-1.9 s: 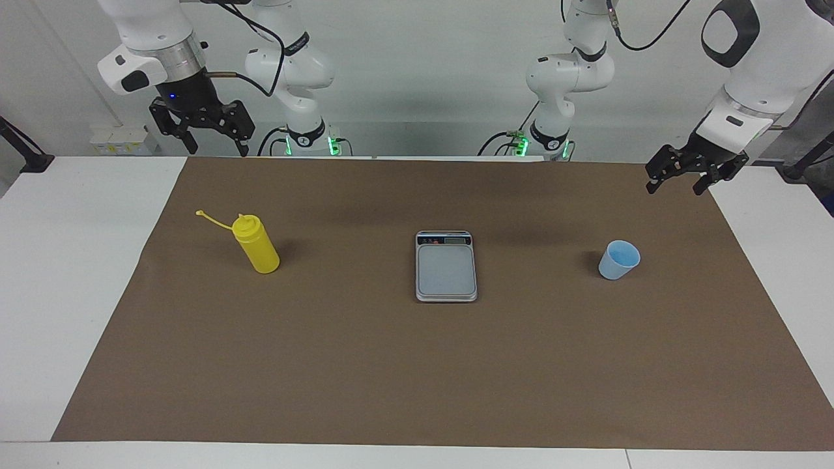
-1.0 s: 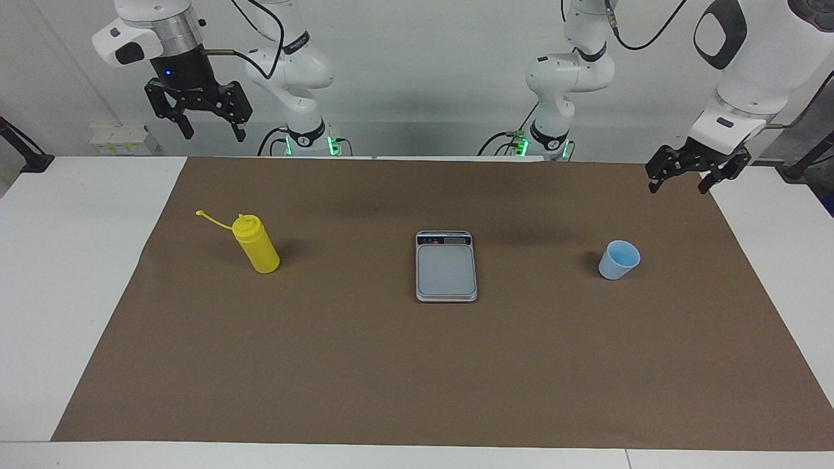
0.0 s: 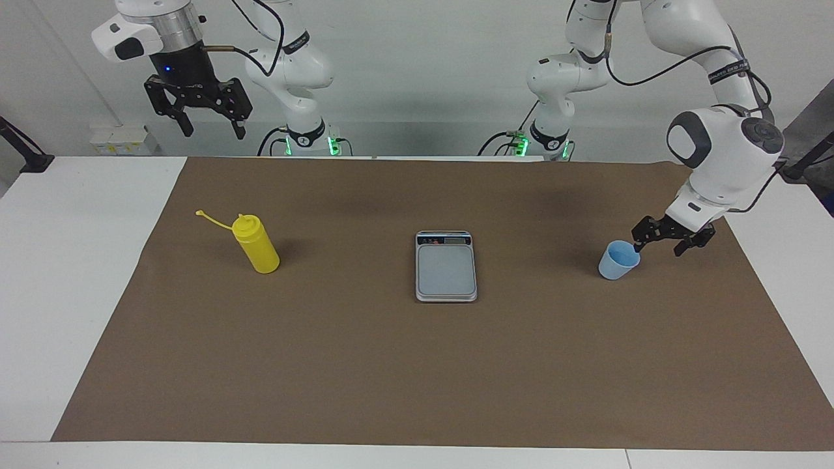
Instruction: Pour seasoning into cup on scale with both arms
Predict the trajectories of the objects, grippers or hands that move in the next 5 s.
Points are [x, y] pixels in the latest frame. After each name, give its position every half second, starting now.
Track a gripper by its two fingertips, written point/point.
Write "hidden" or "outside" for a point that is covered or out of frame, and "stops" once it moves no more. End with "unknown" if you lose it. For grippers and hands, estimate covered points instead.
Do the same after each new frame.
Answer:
blue plastic cup: [619, 259] [619, 259] [619, 259] [618, 258] [614, 253] [590, 258] [546, 253] [503, 248] [470, 249] [453, 259] [451, 260]
robot's left gripper: [641, 249]/[679, 251] [626, 247]/[661, 250] [620, 245]/[654, 247] [626, 251]/[642, 251] [629, 252]/[631, 252] [605, 255]/[606, 255] [560, 250]/[561, 250] [510, 242]/[511, 241] [480, 243]/[481, 242] [463, 254]/[465, 253] [460, 258]/[467, 254]

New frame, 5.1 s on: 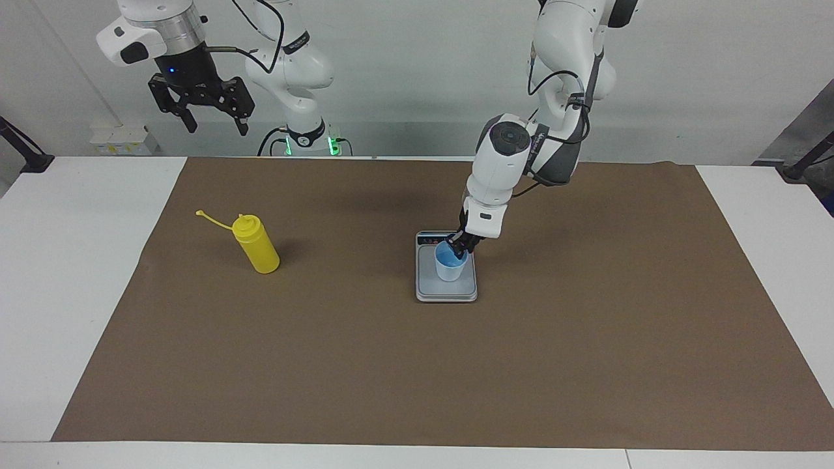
robot's left gripper: [459, 259]/[469, 253] [463, 248]/[483, 235] [496, 227]/[520, 215] [582, 203]/[610, 200] [642, 182]/[673, 178] [631, 192]/[673, 186] [630, 191]/[672, 186] [620, 193]/[663, 189] [615, 193]/[657, 191] stops
robot's right gripper: [195, 129]/[242, 132] [193, 131]/[241, 133] [175, 165]/[219, 153] [167, 192]/[203, 173] [187, 206]/[219, 183] [210, 232]/[237, 205] [230, 248]/[255, 221] [252, 261]/[274, 233] [253, 264]/[275, 235] [257, 266]/[278, 238] [264, 266]/[276, 249]

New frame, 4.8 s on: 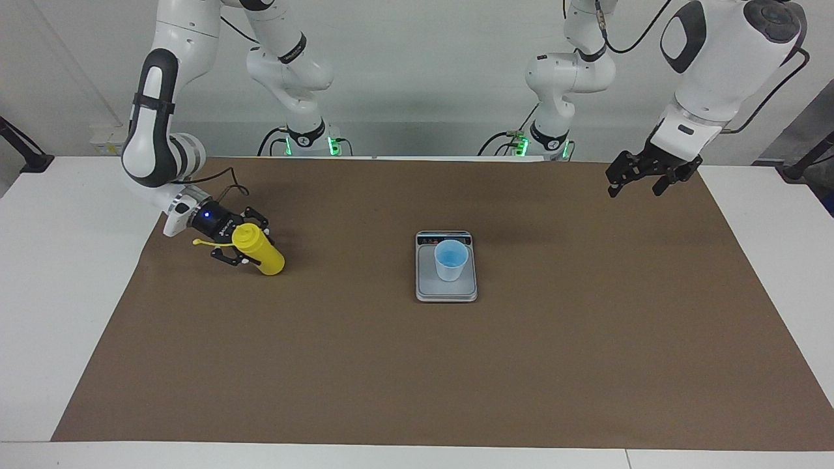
yellow squeeze bottle: [257, 249] [269, 252] [306, 256] [355, 258] [378, 258] [380, 261] [383, 260] [391, 258] [400, 254] stops
robot's right gripper: [262, 265]/[276, 246] [269, 268]/[281, 251] [309, 276]/[320, 259] [364, 276]/[373, 262] [382, 275]/[387, 263] [380, 278]/[382, 268] [383, 277]/[381, 270] [395, 273]/[388, 270] [412, 265]/[401, 264] stops

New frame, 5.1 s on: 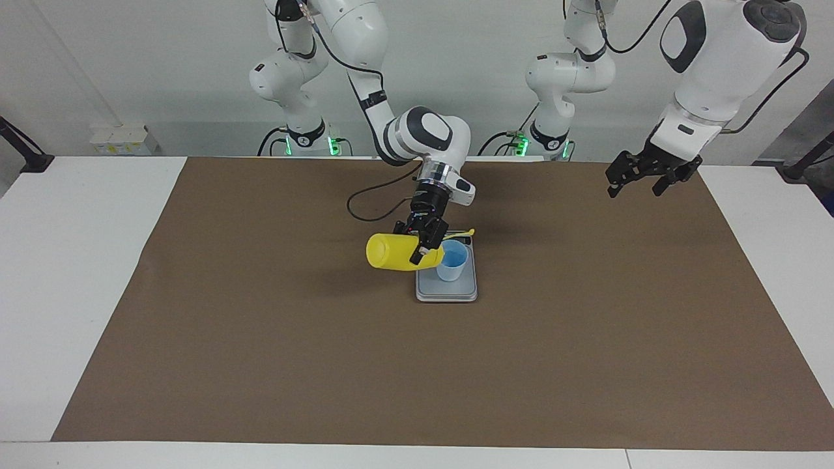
yellow squeeze bottle: [404, 251] [388, 253] [361, 248] [327, 256] [300, 262] [290, 264] [278, 257] [253, 250] [249, 252] [253, 258] [253, 263]
robot's right gripper: [414, 266]/[401, 266] [393, 267]/[386, 265] [359, 263]/[362, 259] [323, 271]/[333, 266] [290, 281]/[303, 275] [283, 281]/[300, 276] [275, 276]/[294, 269] [247, 268]/[265, 257] [255, 269]/[269, 257] [259, 273]/[272, 261] [247, 276]/[275, 251]

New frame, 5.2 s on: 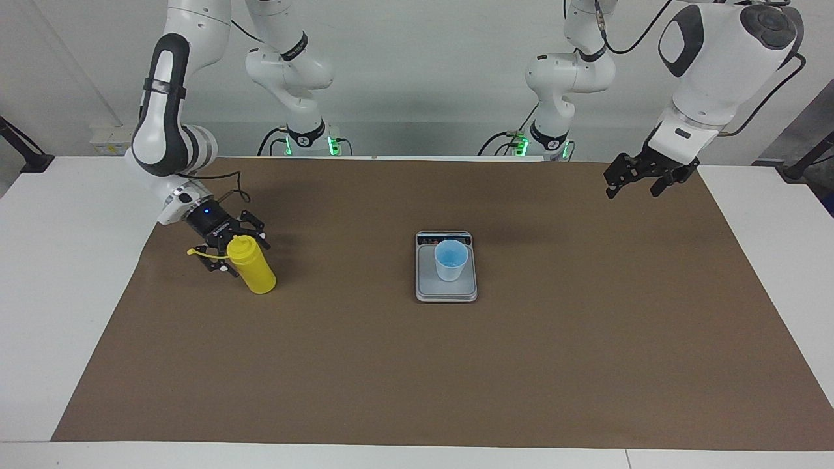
robot's left gripper: [613, 195]/[654, 192] [613, 195]/[654, 192] [613, 195]/[654, 192] [613, 195]/[654, 192] [618, 195]/[658, 192] [632, 196]/[672, 191] [633, 195]/[673, 191] [643, 185]/[685, 180] stops
robot's right gripper: [240, 276]/[269, 250] [220, 270]/[249, 246] [196, 260]/[226, 235] [174, 251]/[207, 225] [155, 232]/[196, 210] [160, 213]/[208, 199] [156, 203]/[209, 196] [152, 203]/[206, 196] [156, 194]/[209, 191] [180, 172]/[226, 180] [186, 171]/[230, 180]

